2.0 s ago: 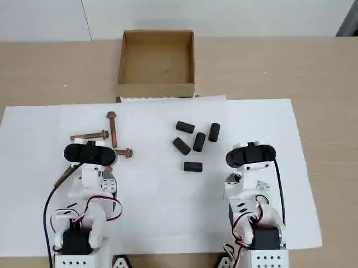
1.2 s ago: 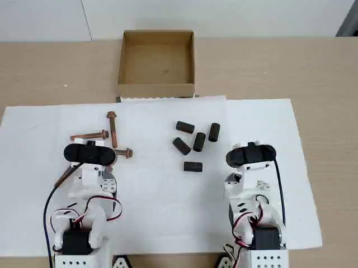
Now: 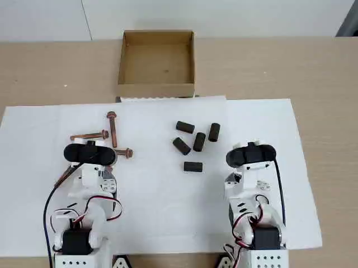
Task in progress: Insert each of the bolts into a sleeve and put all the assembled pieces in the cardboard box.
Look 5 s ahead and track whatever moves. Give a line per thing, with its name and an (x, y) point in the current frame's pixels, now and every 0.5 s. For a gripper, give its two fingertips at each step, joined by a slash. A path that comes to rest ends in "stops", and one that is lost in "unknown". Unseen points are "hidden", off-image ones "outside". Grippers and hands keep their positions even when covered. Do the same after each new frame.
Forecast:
left gripper: (99, 166)/(103, 166) (99, 166)/(103, 166) (99, 166)/(103, 166) (99, 166)/(103, 166) (95, 165)/(100, 165) (87, 163)/(91, 163) (82, 156)/(87, 156) (83, 141)/(87, 141) (88, 136)/(92, 136) (91, 140)/(95, 140) (91, 140)/(95, 140)
right gripper: (240, 167)/(235, 167) (240, 167)/(235, 167) (240, 167)/(235, 167) (239, 167)/(235, 167) (240, 165)/(236, 165) (244, 160)/(239, 160) (246, 148)/(240, 149) (244, 128)/(239, 128) (227, 120)/(218, 119) (221, 124)/(205, 122) (220, 131)/(204, 128)

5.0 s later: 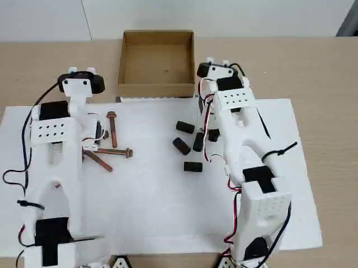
black sleeve: (214, 132) (214, 132) (213, 132) (219, 126) (237, 124) (242, 124) (242, 127) (241, 132) (241, 133) (242, 130) (243, 126)
copper-coloured bolt: (113, 129) (113, 129) (113, 129) (113, 129) (113, 129) (113, 129) (113, 129) (113, 129) (111, 129) (109, 123) (110, 114)
left gripper: (91, 140)/(95, 140) (91, 140)/(95, 140) (91, 140)/(95, 140) (85, 129)/(90, 129) (90, 126)/(96, 126) (102, 120)/(112, 120) (108, 118)/(120, 118) (105, 121)/(118, 121) (105, 124)/(114, 124) (106, 119)/(113, 118) (108, 107)/(114, 108)
right gripper: (220, 131)/(204, 128) (219, 132)/(205, 130) (218, 132)/(208, 130) (224, 125)/(213, 123) (243, 123)/(232, 121) (248, 123)/(237, 121) (247, 127)/(236, 125) (246, 131)/(235, 129) (246, 133)/(235, 130) (248, 129)/(236, 127) (252, 124)/(240, 121)

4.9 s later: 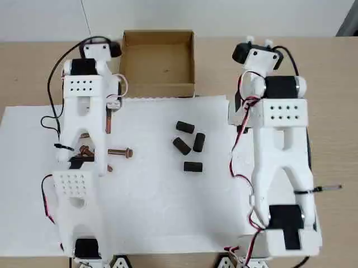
black sleeve: (243, 126) hidden (255, 141) (222, 149) (184, 158) (166, 167) (159, 172) stops
copper-coloured bolt: (109, 115) (117, 109) (113, 136) (111, 137) (124, 142) (129, 143) (137, 147) (139, 149) (152, 162) (155, 169) (156, 171)
left gripper: (106, 109)/(112, 109) (115, 99)/(122, 100) (110, 122)/(119, 123) (105, 127)/(116, 127) (115, 136)/(127, 133) (119, 138)/(131, 133) (126, 141)/(139, 136) (129, 142)/(142, 138) (142, 156)/(154, 153) (144, 161)/(157, 160) (143, 161)/(165, 164)
right gripper: (249, 125)/(238, 123) (261, 117)/(248, 115) (261, 142)/(248, 141) (228, 147)/(215, 149) (190, 154)/(178, 160) (171, 161)/(159, 169) (164, 165)/(152, 174) (162, 164)/(150, 174) stops

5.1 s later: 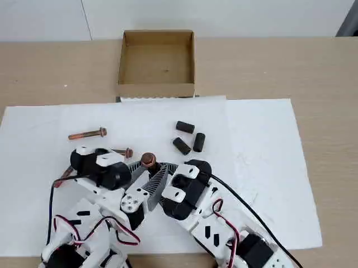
black sleeve: (157, 173) (158, 172) (171, 164) (188, 140) (206, 113) (198, 61) (185, 46) hidden hidden hidden hidden
copper-coloured bolt: (157, 171) (158, 173) (172, 166) (190, 141) (207, 112) (198, 61) (185, 46) hidden hidden hidden hidden
left gripper: (143, 161)/(167, 165) (142, 153)/(161, 159) (129, 144)/(138, 147) (117, 148)/(123, 149) (106, 156)/(111, 156) (101, 158)/(106, 158) stops
right gripper: (161, 164)/(150, 175) (161, 163)/(150, 174) (175, 157)/(163, 166) (193, 135)/(181, 142) (210, 110)/(198, 114) (203, 62)/(192, 64) (190, 48)/(180, 50) (186, 59)/(176, 61) (186, 65)/(174, 66) (186, 69)/(172, 71) (191, 68)/(176, 70)

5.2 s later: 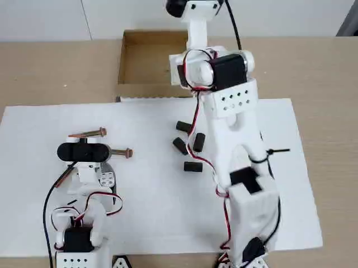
black sleeve: (199, 142) (199, 142) (199, 142) (199, 142) (199, 142) (200, 142) (202, 143) (205, 134) (222, 128) (228, 128) (236, 132)
left gripper: (100, 159)/(104, 159) (100, 159)/(104, 159) (100, 159)/(104, 159) (100, 159)/(104, 159) (100, 159)/(104, 159) (100, 159)/(104, 159) (100, 159)/(104, 159) (97, 156)/(101, 156) (90, 151)/(95, 151) (89, 142)/(94, 143) (91, 139)/(96, 143)
right gripper: (194, 67)/(179, 69) (199, 103)/(184, 101) (202, 130)/(186, 126) (202, 137)/(186, 135) (202, 137)/(187, 135) (204, 139)/(191, 137) (208, 142)/(197, 140) (211, 133)/(200, 130) (228, 128)/(216, 124) (233, 129)/(223, 124) (242, 133)/(231, 128)

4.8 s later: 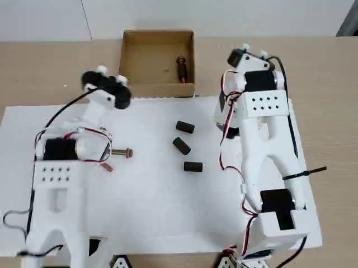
black sleeve: (233, 130) (240, 136) (240, 133) (240, 131) (241, 131) (241, 129) (234, 121) (237, 131) (243, 146) (245, 152) (241, 143)
copper-coloured bolt: (114, 152) (114, 152) (114, 152) (114, 152) (114, 152) (115, 151) (117, 128) (118, 123) (119, 123) (117, 133) (116, 149)
left gripper: (92, 140)/(97, 143) (89, 137)/(95, 143) (99, 139)/(102, 148) (109, 141)/(110, 153) (114, 145)/(114, 156) (116, 147)/(115, 155) (119, 125)/(119, 131) (118, 117)/(122, 123) (116, 116)/(125, 119) (113, 124)/(125, 125) (113, 141)/(125, 138)
right gripper: (239, 131)/(228, 126) (246, 136)/(235, 131) (246, 134)/(236, 129) (247, 132)/(236, 127) (247, 131)/(236, 126) (247, 129)/(236, 124) (241, 121)/(229, 116) (244, 132)/(231, 128) (251, 148)/(236, 145) (252, 152)/(237, 150) (247, 140)/(232, 140)

